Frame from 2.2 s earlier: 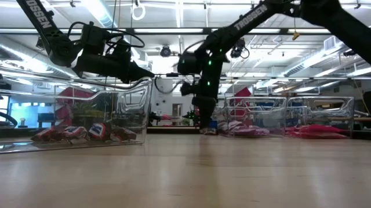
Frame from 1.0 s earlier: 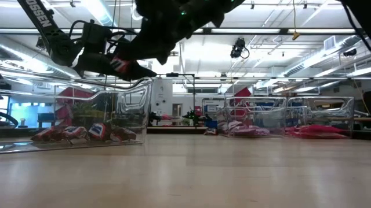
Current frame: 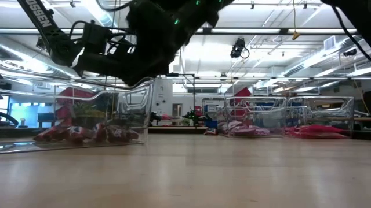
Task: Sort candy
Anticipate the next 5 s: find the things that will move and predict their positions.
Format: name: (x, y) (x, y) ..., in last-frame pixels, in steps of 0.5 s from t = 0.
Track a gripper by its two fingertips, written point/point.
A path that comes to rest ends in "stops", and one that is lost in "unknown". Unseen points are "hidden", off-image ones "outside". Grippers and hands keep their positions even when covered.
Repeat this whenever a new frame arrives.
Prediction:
red and brown wrapped candy bar: (116, 133) (116, 133) (116, 133) (116, 133) (116, 133) (116, 133) (116, 133) (116, 133) (116, 133) (126, 132) (138, 132)
red and brown wrapped candy bar: (211, 132) (211, 132) (211, 132) (211, 132) (212, 132) (200, 110) (167, 102) (127, 114) (87, 126) (100, 126) (121, 128)
clear bin of candy bars: (74, 113) (74, 113) (74, 113) (74, 113) (74, 113) (74, 113) (74, 113) (74, 113) (74, 113) (78, 108) (83, 104)
robot's left gripper: (156, 76)/(156, 76) (156, 81)/(156, 81) (156, 82)/(156, 82) (154, 88)/(154, 88) (153, 89)/(153, 89) (153, 89)/(153, 89) (148, 72)/(148, 72) (137, 62)/(137, 62) (137, 65)/(137, 65) (135, 65)/(135, 65) (133, 65)/(133, 65)
robot's right gripper: (122, 76)/(126, 83) (190, 77)/(191, 77) (200, 108)/(202, 108) (205, 130)/(206, 128) (214, 133)/(214, 132) (202, 116)/(202, 116) (163, 67)/(163, 67) (117, 37)/(117, 38) (123, 58)/(124, 62) (147, 100)/(147, 100) (150, 90)/(150, 90)

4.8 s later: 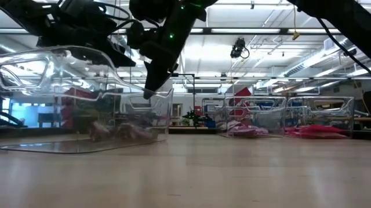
red and brown wrapped candy bar: (138, 132) (138, 132) (138, 132) (152, 131) (170, 130) (173, 129) (172, 129) (172, 129) (177, 130) (185, 130) (187, 130)
red and brown wrapped candy bar: (121, 127) (123, 129) (123, 129) (139, 129) (162, 127) (166, 127) (166, 127) (166, 128) (171, 128) (176, 129) (177, 129)
clear bin of candy bars: (83, 104) (83, 104) (83, 104) (114, 107) (143, 112) (156, 114) (158, 114) (160, 115) (167, 116) (177, 116) (181, 117)
robot's left gripper: (135, 64)/(135, 64) (125, 68)/(125, 68) (133, 101)/(133, 101) (160, 105)/(160, 105) (173, 106)/(173, 106) (179, 109)/(179, 109) (163, 71)/(163, 71) (138, 90)/(137, 90) (167, 110)/(167, 110) (188, 102)/(188, 102) (191, 86)/(191, 86)
robot's right gripper: (146, 97)/(146, 97) (173, 57)/(173, 57) (211, 66)/(211, 66) (225, 69)/(225, 69) (224, 68)/(224, 68) (227, 69)/(227, 69) (231, 70)/(231, 70) (228, 67)/(228, 67) (233, 71)/(233, 71) (236, 81)/(236, 81) (266, 90)/(266, 90)

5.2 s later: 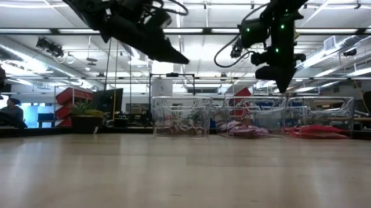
clear bin of light pink candy: (251, 117) (250, 117) (243, 117) (239, 117) stops
clear bin of red candy packets: (319, 118) (316, 118) (307, 118) (302, 118) stops
robot's left gripper: (188, 64)/(188, 64) (155, 82)/(155, 82) (142, 102)/(142, 102) (146, 100)/(146, 100) (148, 91)/(148, 91) (152, 82)/(152, 82) (152, 70)/(152, 70) (148, 60)/(148, 60) (128, 56)/(128, 56) (119, 57)/(119, 57) (106, 63)/(106, 63)
robot's right gripper: (282, 93)/(282, 93) (278, 117)/(278, 117) (264, 117)/(264, 117) (263, 113)/(263, 113) (255, 91)/(255, 91) (254, 74)/(254, 74) (264, 73)/(264, 73) (276, 74)/(276, 74) (284, 73)/(284, 73) (284, 68)/(284, 68) (284, 69)/(284, 69)

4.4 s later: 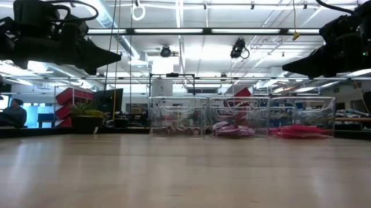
robot's left gripper: (121, 58)/(121, 58) (109, 66)/(109, 66) (102, 60)/(102, 60) (100, 57)/(100, 57) stops
robot's right gripper: (284, 68)/(284, 68) (284, 69)/(284, 69) (284, 70)/(284, 70) (287, 57)/(287, 57) stops

